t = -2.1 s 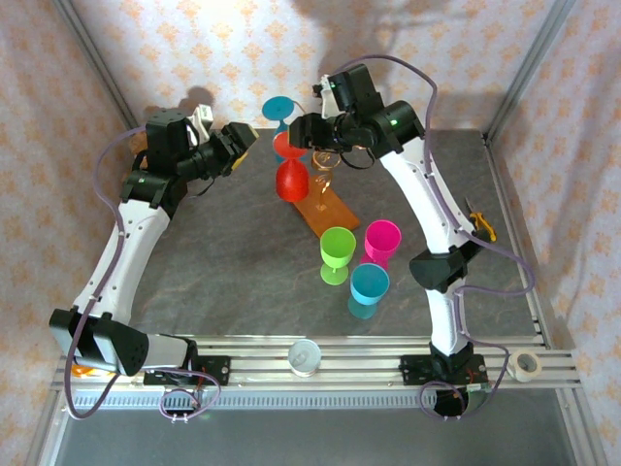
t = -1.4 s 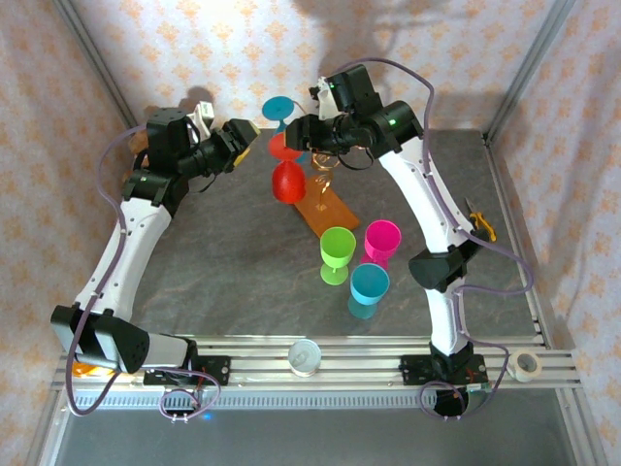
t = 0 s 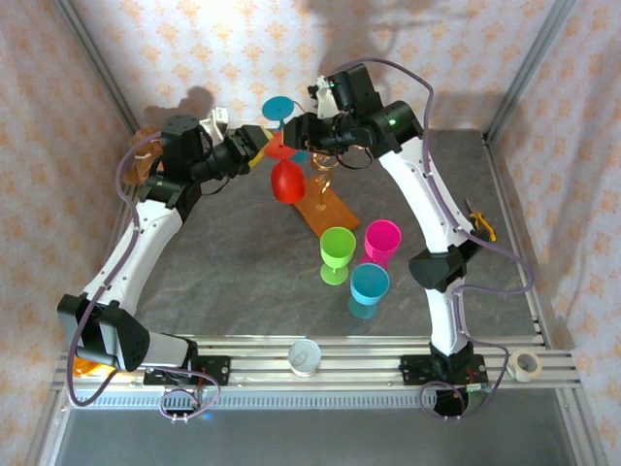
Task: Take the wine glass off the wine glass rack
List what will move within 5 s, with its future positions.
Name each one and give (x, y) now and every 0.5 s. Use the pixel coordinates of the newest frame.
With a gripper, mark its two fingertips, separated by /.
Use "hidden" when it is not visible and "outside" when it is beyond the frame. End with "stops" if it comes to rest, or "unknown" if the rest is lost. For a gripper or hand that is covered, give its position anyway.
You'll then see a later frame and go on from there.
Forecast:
red plastic wine glass: (284, 170) (282, 169) (283, 169) (283, 166) (284, 165) (281, 162) (279, 160) (282, 157) (288, 156) (291, 155) (293, 155)
robot's left gripper: (265, 147)/(270, 136) (267, 148)/(271, 141) (269, 143)/(270, 142) (271, 141)/(271, 141) (271, 139)/(271, 139) (267, 136)/(267, 136) (263, 134)/(263, 134) (266, 128)/(266, 128) (274, 130)/(274, 129) (278, 129)/(278, 129) (280, 131)/(280, 131)
robot's right gripper: (284, 141)/(300, 144) (284, 141)/(299, 144) (284, 142)/(299, 144) (283, 141)/(299, 144) (283, 137)/(301, 141) (284, 135)/(303, 139) (284, 132)/(303, 136) stops

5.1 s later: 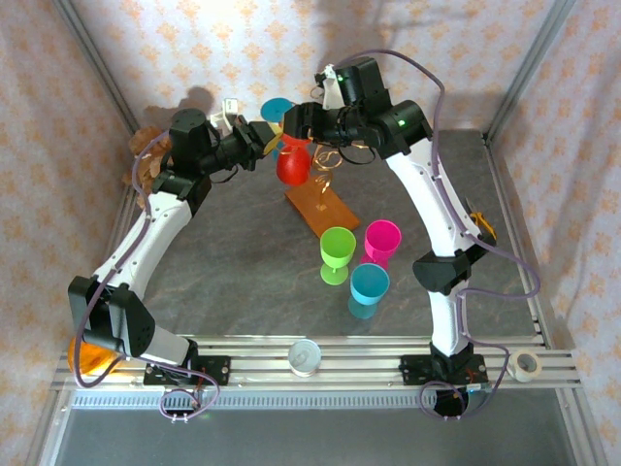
red plastic wine glass: (294, 154) (297, 161) (292, 167) (269, 184) (239, 199) (210, 208) (198, 206) (191, 205) (191, 202) (191, 199) (196, 199)
robot's left gripper: (281, 131)/(281, 131) (283, 141)/(283, 140) (278, 144)/(278, 144) (260, 163)/(260, 163) (241, 192)/(241, 192) (224, 199)/(224, 199) (220, 203)/(220, 203) (222, 211)/(222, 212) (225, 216)/(225, 216) (225, 225)/(225, 225) (226, 231)/(226, 231)
robot's right gripper: (284, 128)/(303, 132) (284, 127)/(303, 132) (286, 125)/(305, 129) (299, 127)/(318, 132) (314, 179)/(334, 179) (332, 203)/(352, 202) (339, 207)/(358, 206) stops

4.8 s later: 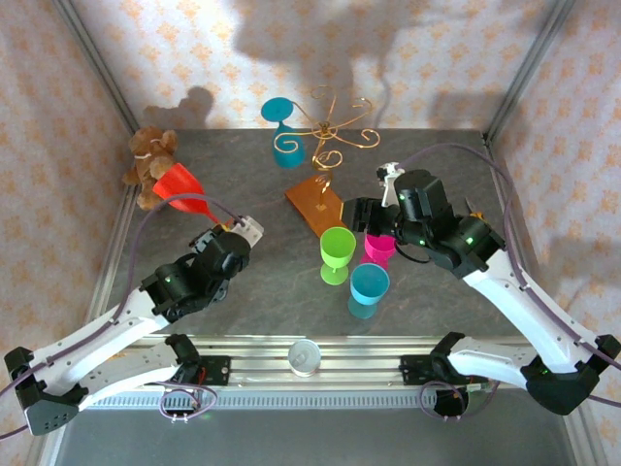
red plastic wine glass: (190, 198) (200, 200) (198, 202) (202, 207) (206, 212) (211, 216) (215, 219) (221, 221) (230, 224) (231, 224) (235, 227)
robot's left gripper: (224, 228)/(224, 228) (230, 235)/(231, 235) (228, 240)/(228, 240) (229, 245)/(229, 245) (226, 253)/(226, 253) (228, 260)/(228, 260) (228, 262)/(228, 262) (232, 265)/(232, 265) stops
robot's right gripper: (344, 209)/(363, 209) (342, 207)/(361, 208) (339, 207)/(358, 208) (338, 206)/(357, 207) (333, 192)/(352, 191) (308, 175)/(325, 170) (238, 189)/(256, 175) (222, 201)/(239, 182) (210, 213)/(225, 190) (216, 228)/(230, 205) (227, 233)/(235, 216)

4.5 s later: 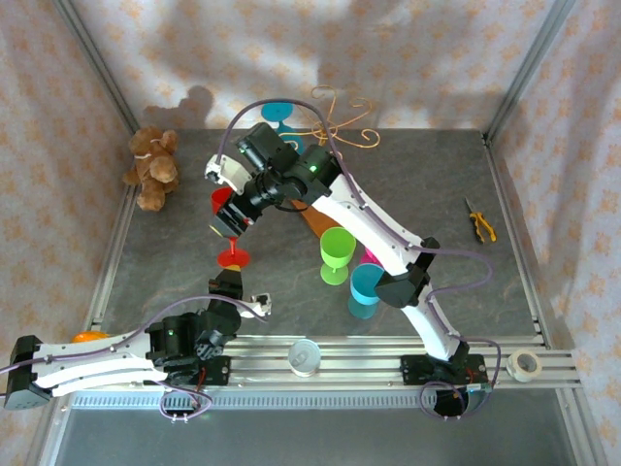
red plastic wine glass: (231, 224) (235, 227) (238, 229) (242, 232) (245, 234) (256, 231) (270, 229) (280, 238) (291, 255) (298, 271) (301, 275)
robot's left gripper: (237, 267)/(237, 267) (234, 268)/(234, 268) (234, 269)/(234, 269) (234, 269)/(234, 269) (231, 261)/(232, 275) (229, 258)/(230, 281) (224, 257)/(227, 280) (220, 255)/(226, 278) stops
robot's right gripper: (216, 228)/(229, 205) (227, 233)/(235, 216) (236, 239)/(241, 229) (239, 238)/(240, 237) (239, 240)/(240, 240) (249, 240)/(250, 239) (264, 239)/(265, 238) (272, 250)/(273, 250) (283, 265)/(283, 264) (288, 275)/(289, 275) (290, 277)/(291, 277)

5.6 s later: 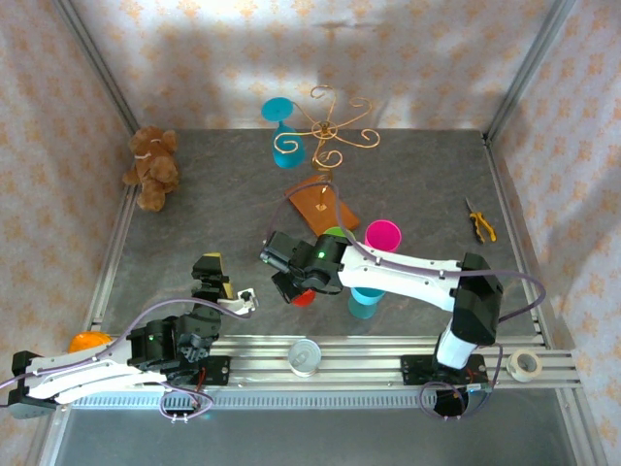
robot's left gripper: (218, 254)/(226, 276) (218, 254)/(225, 276) (220, 252)/(228, 274) (185, 186)/(221, 208) (181, 125)/(214, 122) (236, 113)/(244, 93) (252, 112)/(254, 97) (263, 113)/(265, 101) (263, 111)/(265, 103) stops
robot's right gripper: (289, 281)/(290, 281) (280, 281)/(291, 273) (279, 260)/(296, 249) (308, 219)/(328, 210) (342, 171)/(362, 168) (335, 142)/(351, 143) (326, 138)/(341, 139) stops

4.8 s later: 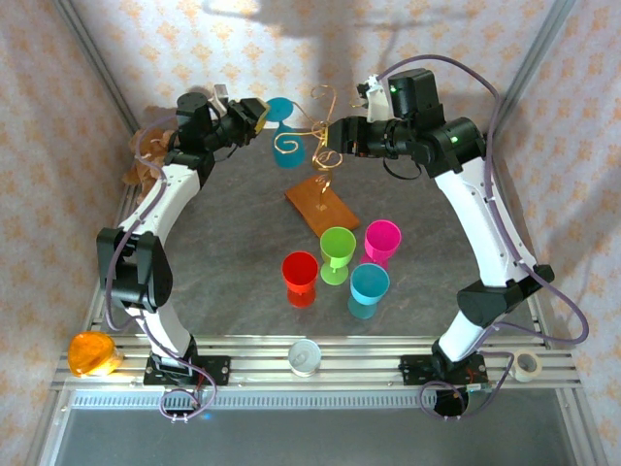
blue plastic wine glass: (284, 135) (279, 133) (283, 124) (289, 124) (292, 125) (292, 128) (292, 131) (282, 131) (248, 142) (215, 167) (187, 185)
robot's left gripper: (266, 112)/(267, 106) (267, 107)/(267, 107) (267, 98)/(267, 98) (273, 94)/(273, 94) (277, 98)/(277, 98) (277, 104)/(277, 104) (277, 103)/(277, 103) (269, 105)/(269, 105) (234, 113)/(234, 113) (220, 142)/(220, 142) (204, 170)/(204, 170)
robot's right gripper: (326, 139)/(342, 140) (327, 141)/(342, 142) (327, 141)/(342, 142) (327, 141)/(342, 142) (327, 141)/(342, 142) (327, 141)/(342, 142) (327, 140)/(342, 142) (326, 141)/(341, 142) (326, 141)/(340, 143) (331, 151)/(345, 153) (333, 166)/(347, 168)

